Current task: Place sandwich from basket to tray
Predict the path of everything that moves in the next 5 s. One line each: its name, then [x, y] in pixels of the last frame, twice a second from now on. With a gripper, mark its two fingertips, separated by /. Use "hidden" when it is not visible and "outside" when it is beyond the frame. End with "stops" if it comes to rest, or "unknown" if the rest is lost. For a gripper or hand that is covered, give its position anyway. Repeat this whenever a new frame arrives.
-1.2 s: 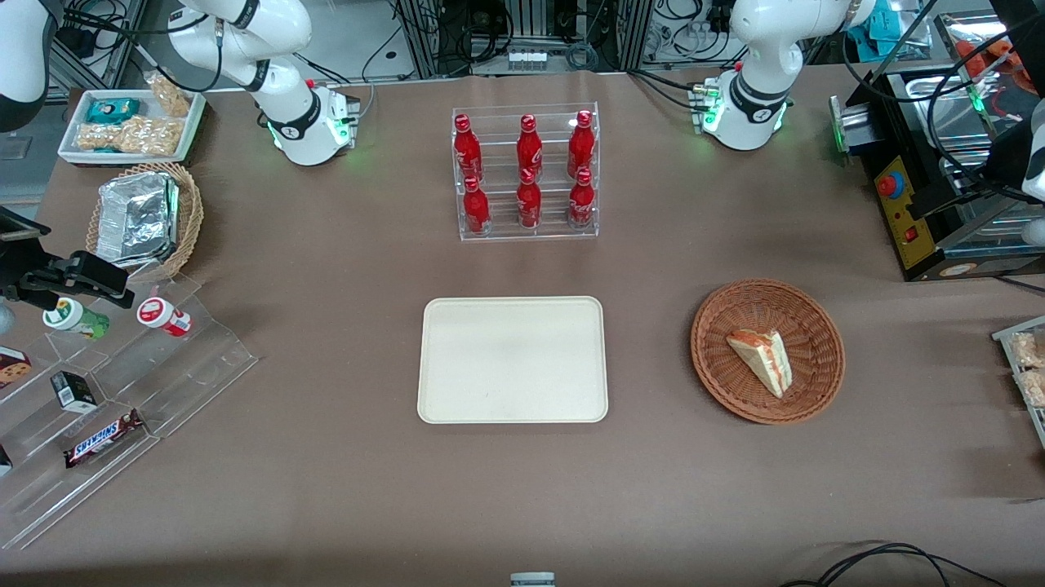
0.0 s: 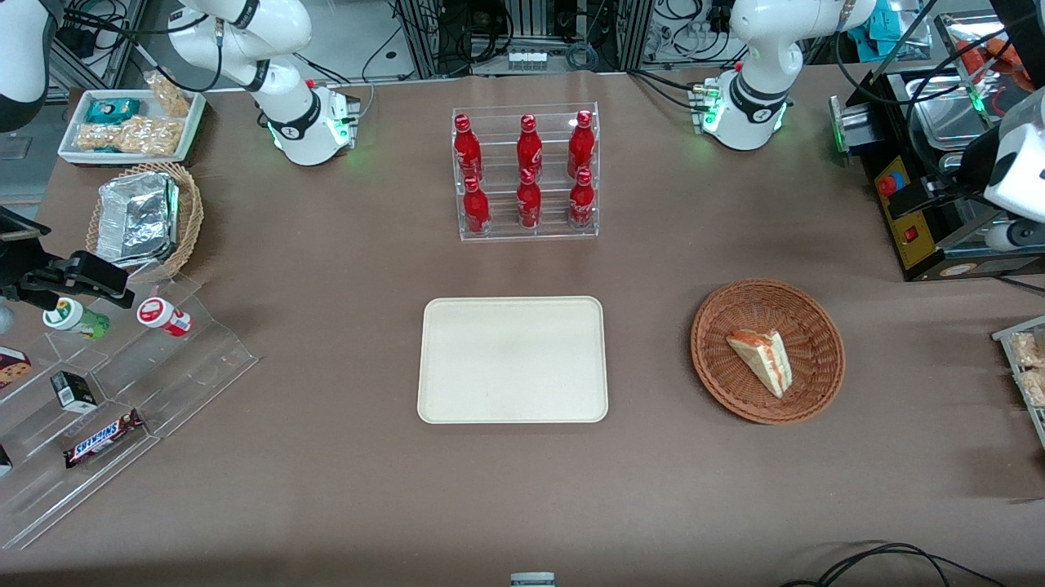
triangular sandwich: [763, 359] [763, 359] [763, 359] [763, 359] [763, 359] [763, 359] [763, 359] [770, 355] [712, 350] [633, 346] [563, 345]
gripper: [894, 213]/[959, 194] [864, 243]/[923, 224] [837, 319]/[880, 289] [807, 354]/[840, 322] [782, 371]/[813, 339] [756, 371]/[788, 341] [754, 364]/[776, 341] [765, 352]/[770, 346] [744, 324]/[750, 320] [634, 300]/[644, 299] [554, 323]/[566, 322]

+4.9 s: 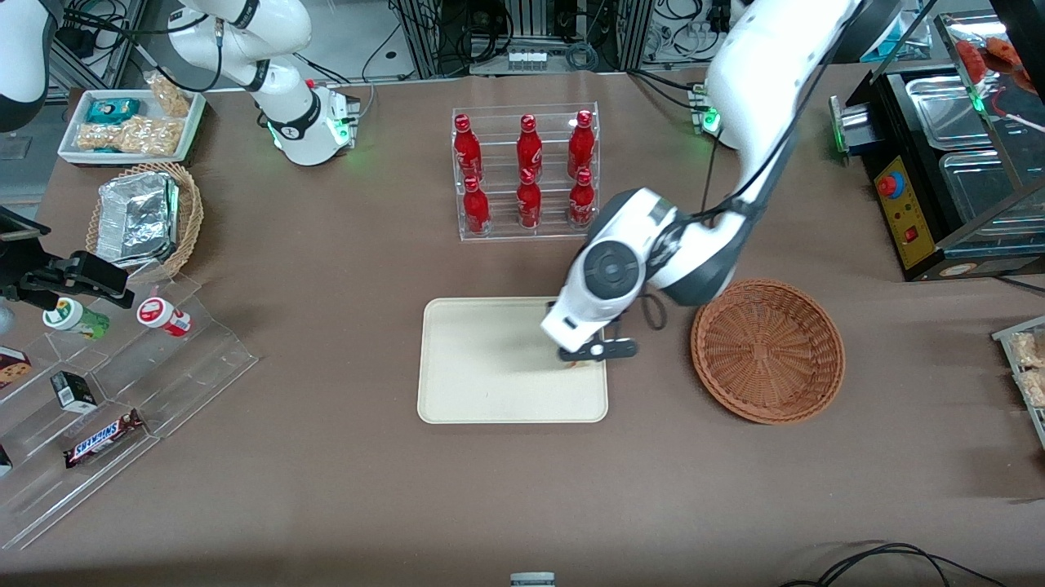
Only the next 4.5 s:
triangular sandwich: [576, 342] [531, 352] stops
gripper: [577, 316]/[589, 315] [528, 336]/[543, 334] [515, 342]/[549, 338] [563, 340]/[612, 327] [758, 264]/[818, 252] [874, 211]/[939, 193] [880, 186]/[949, 168] [843, 177]/[912, 165] [861, 175]/[930, 161] [873, 178]/[942, 163]

